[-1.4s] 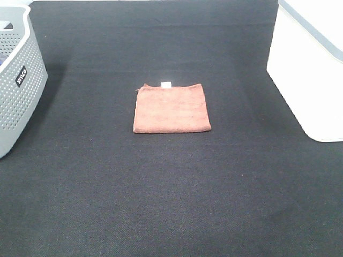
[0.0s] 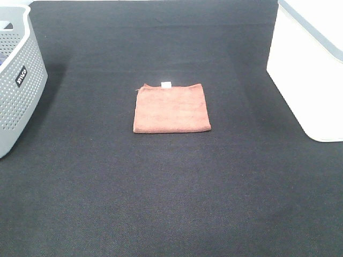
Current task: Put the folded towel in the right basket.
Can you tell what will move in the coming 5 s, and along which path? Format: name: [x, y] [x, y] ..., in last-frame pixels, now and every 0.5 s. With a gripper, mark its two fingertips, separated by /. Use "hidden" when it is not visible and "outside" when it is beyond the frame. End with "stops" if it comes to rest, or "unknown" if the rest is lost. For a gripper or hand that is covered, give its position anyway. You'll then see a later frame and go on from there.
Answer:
black robot gripper: outside outside outside outside outside outside [224, 55]/[257, 57] [197, 80]/[227, 86] [189, 91]/[218, 98] [189, 97]/[216, 102] [189, 104]/[215, 107]

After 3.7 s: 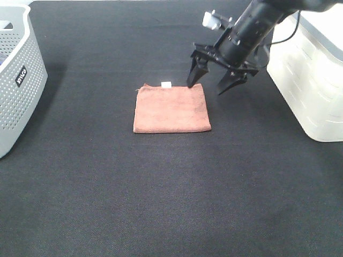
folded orange towel: [171, 109] [171, 109] [171, 109] [171, 109] [171, 108] [183, 93] [210, 60] [237, 27] [282, 8] [334, 24] hidden
black robot gripper: [190, 87]/[219, 94] [189, 93]/[217, 99] [189, 100]/[216, 104] [189, 105]/[213, 108] [190, 104]/[200, 105] [191, 104]/[193, 103] outside outside outside outside outside

